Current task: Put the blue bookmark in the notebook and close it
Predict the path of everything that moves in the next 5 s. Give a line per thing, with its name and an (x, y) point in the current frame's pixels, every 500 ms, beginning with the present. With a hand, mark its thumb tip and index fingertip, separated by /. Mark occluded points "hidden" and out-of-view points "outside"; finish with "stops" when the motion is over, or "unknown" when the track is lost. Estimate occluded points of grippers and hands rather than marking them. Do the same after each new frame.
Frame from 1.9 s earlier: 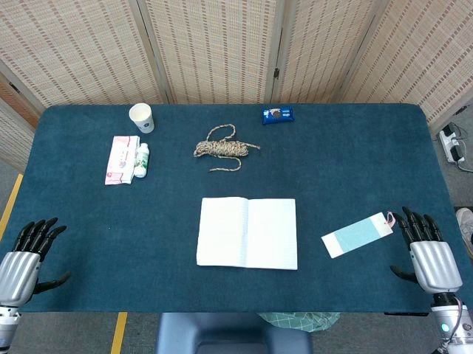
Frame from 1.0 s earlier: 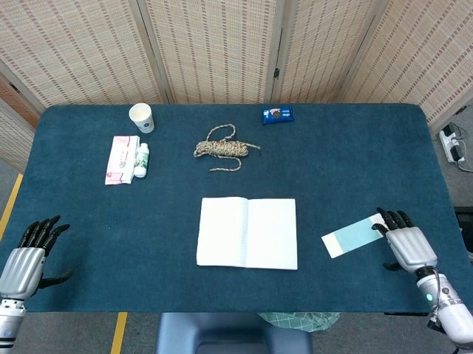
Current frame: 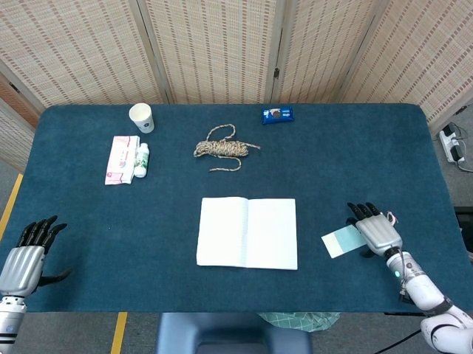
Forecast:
blue bookmark with pink tassel: (358, 235) (358, 235) (358, 235) (358, 235) (358, 236) (332, 225) (281, 223) (266, 230) (263, 231) (262, 231) (260, 233)
right robot hand: (360, 253)/(347, 221) (358, 253)/(345, 223) (357, 252)/(344, 221) (356, 251)/(344, 221) (354, 250)/(345, 222) (333, 239)/(318, 214) (276, 236)/(262, 225) (260, 240)/(247, 235) (258, 241)/(245, 237) (257, 240)/(244, 235) (255, 240)/(240, 235)

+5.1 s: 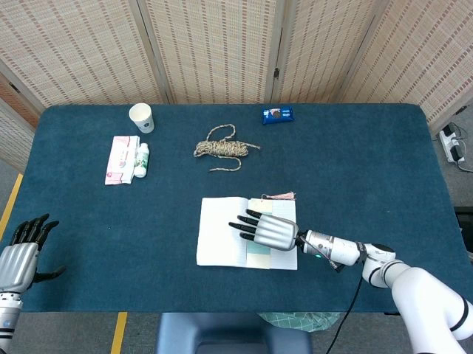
left robot hand: (66, 267)/(59, 222) (66, 266)/(59, 221) (71, 267)/(65, 221) (95, 288)/(101, 243) (134, 304)/(149, 267) (167, 294)/(180, 262) (191, 285)/(200, 259) (204, 281)/(213, 257) (211, 273)/(219, 252) (215, 268)/(222, 248) (210, 260)/(218, 237)
right robot hand: (255, 240)/(239, 235) (259, 237)/(241, 225) (271, 249)/(242, 218) (371, 249)/(380, 197) (370, 257)/(378, 202) (362, 262)/(369, 206) (365, 258)/(374, 203) (366, 258)/(376, 202) (370, 256)/(381, 200) (374, 254)/(389, 198) (375, 254)/(390, 198)

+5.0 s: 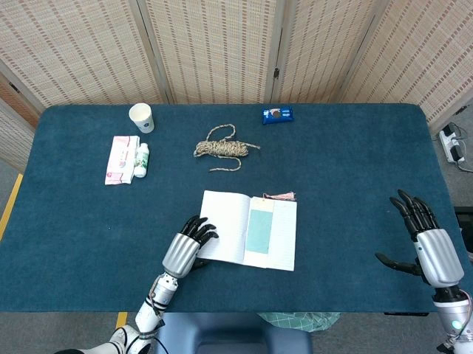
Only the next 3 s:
lined notebook with yellow cover: (248, 230) (249, 226) (259, 227) (269, 230) stops
left robot hand: (210, 260)/(218, 237) (211, 251)/(220, 224) (227, 257)/(238, 232) (253, 274)/(263, 252) (257, 282)/(268, 260) (167, 243)/(176, 209) (67, 261)/(59, 218)
right robot hand: (375, 254)/(390, 198) (376, 254)/(392, 198) (383, 256)/(403, 199) (392, 258)/(419, 200) (394, 259)/(419, 201) (391, 257)/(404, 201) (402, 260)/(413, 206)

